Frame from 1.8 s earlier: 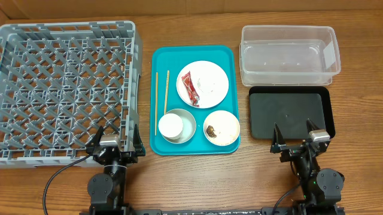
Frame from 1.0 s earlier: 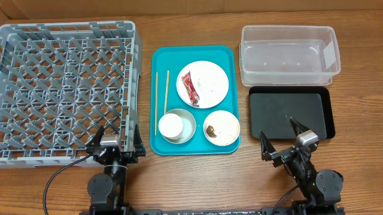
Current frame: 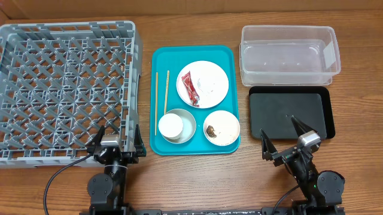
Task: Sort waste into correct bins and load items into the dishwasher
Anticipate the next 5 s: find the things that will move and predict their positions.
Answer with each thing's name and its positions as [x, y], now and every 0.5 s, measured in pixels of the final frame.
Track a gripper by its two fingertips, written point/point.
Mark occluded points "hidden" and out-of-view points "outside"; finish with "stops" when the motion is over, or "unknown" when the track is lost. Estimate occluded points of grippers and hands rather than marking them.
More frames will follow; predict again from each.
crumpled white napkin: [207, 84] [207, 84] [207, 84] [207, 84] [207, 84] [211, 82] [230, 72] [248, 61] [265, 56] [269, 63] [269, 63]
robot's left gripper: [105, 127]/[137, 125] [111, 116]/[147, 125] [118, 95]/[152, 106] [138, 78]/[164, 81] [138, 88]/[166, 93] [103, 108]/[139, 106] [105, 108]/[140, 105] [106, 106]/[141, 102] [109, 104]/[143, 98] [115, 101]/[147, 94] [121, 101]/[151, 93]
robot's right gripper: [262, 131]/[292, 118] [268, 128]/[300, 115] [265, 87]/[295, 82] [238, 76]/[263, 74] [212, 88]/[233, 85] [209, 92]/[224, 90] [211, 93]/[211, 93] [231, 50]/[231, 50] [246, 40]/[272, 45] [194, 90]/[209, 85] [193, 97]/[202, 95]

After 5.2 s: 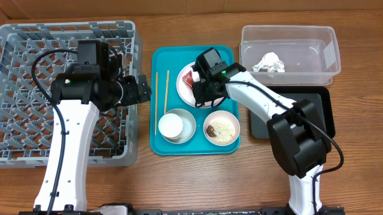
red wrapper: [192, 87] [232, 59] [266, 50] hidden [270, 48] stops
white cup: [171, 125] [171, 125] [171, 125] [171, 125] [171, 125] [173, 126] [185, 120] [197, 82] stops
robot's left gripper: [120, 99]/[150, 91] [129, 104]/[157, 95] [119, 91]/[157, 90] [106, 94]/[146, 91] [101, 101]/[141, 97] [109, 97]/[148, 93] [113, 98]/[150, 92] [143, 69]/[167, 66] [191, 80]/[193, 83] stops
robot's right gripper: [199, 99]/[199, 99] [252, 37]/[252, 37] [258, 48]/[273, 54] [203, 96]/[216, 94] [181, 119]/[193, 115] [178, 129]/[186, 126] [193, 124]/[193, 124] [215, 59]/[215, 59] [204, 77]/[204, 77] [203, 78]/[203, 78] [212, 71]/[213, 62]

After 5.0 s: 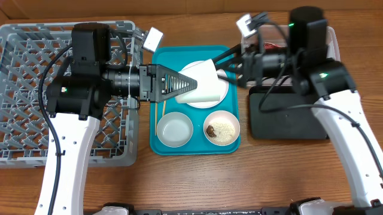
white cup: [198, 82] [158, 102] [118, 122] [87, 138] [91, 140] [96, 142] stops
robot's left gripper: [191, 82]/[194, 83] [121, 103]/[134, 94] [66, 135]/[83, 122] [78, 143]/[93, 132] [80, 147]/[102, 129] [83, 120]/[107, 105] [140, 99]/[171, 100] [134, 100]/[167, 100] stops
robot's right gripper: [212, 71]/[213, 62] [216, 89]/[229, 91] [198, 117]/[219, 110] [199, 116]/[221, 109] [199, 116]/[221, 109] [213, 102]/[236, 100] [233, 113]/[249, 113] [206, 132]/[220, 128] [200, 125]/[209, 124] [201, 119]/[209, 119] [204, 122]/[207, 122]

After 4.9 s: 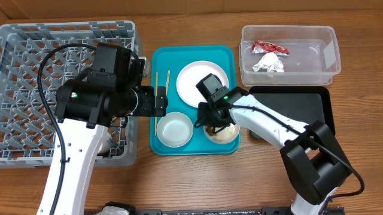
grey bowl: [175, 130] [178, 130] [181, 131] stops
pale pink bowl: [221, 127] [224, 123] [227, 119] [229, 118] [229, 119] [229, 113] [263, 96] [271, 98] [278, 93] stops
brown food scrap: [211, 130] [215, 128] [218, 126] [220, 126] [221, 126] [222, 121] [261, 99] [276, 107] [288, 111] [293, 114] [293, 115]
white rice: [223, 131] [226, 127] [230, 124] [231, 123] [230, 123] [232, 118] [267, 99] [278, 108] [285, 116] [284, 119] [283, 120]
robot's right gripper: [203, 122]/[208, 123] [210, 118]/[210, 118] [211, 119]/[215, 120] [210, 122]/[211, 122] [213, 121]/[213, 121] [212, 112]/[213, 112] [251, 87]/[251, 87] [269, 91]/[269, 91] [281, 84]/[281, 84] stops

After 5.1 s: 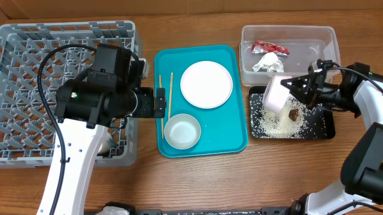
pale pink bowl: [276, 94] [276, 100] [265, 107] [241, 118] [232, 119] [225, 121] [223, 124] stops
robot's left gripper: [132, 104]/[165, 104] [132, 104]/[165, 104] [132, 105]/[165, 104] [132, 105]/[165, 104] [131, 104]/[165, 104] [132, 104]/[165, 104] [134, 105]/[167, 104] [142, 114]/[170, 113] [157, 106]/[178, 103] [164, 91]/[180, 89] [170, 104]/[176, 103]
robot's right gripper: [280, 85]/[280, 85] [279, 90]/[279, 90] [274, 98]/[274, 98] [227, 121]/[227, 121] [211, 123]/[211, 123] [204, 129]/[221, 122] [201, 107]/[221, 102] [247, 82]/[275, 91] [252, 80]/[280, 91] stops

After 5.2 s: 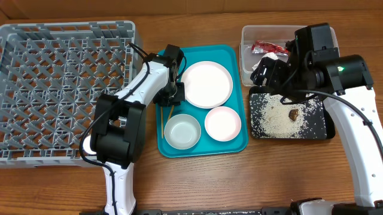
grey bowl: [183, 131] [187, 132] stops
wooden chopstick: [173, 103] [168, 95] [153, 87] [123, 81] [125, 85] [120, 89] [121, 95] hidden hidden hidden [121, 95]
robot's left gripper: [170, 105]/[175, 104] [171, 105]/[171, 105] [149, 79]/[149, 79] [125, 79]/[125, 79] [125, 84]/[125, 84] [114, 83]/[121, 82] [112, 85]/[120, 84] [148, 87]/[164, 86] [159, 105]/[170, 103] [159, 111]/[169, 110] [162, 108]/[171, 107]

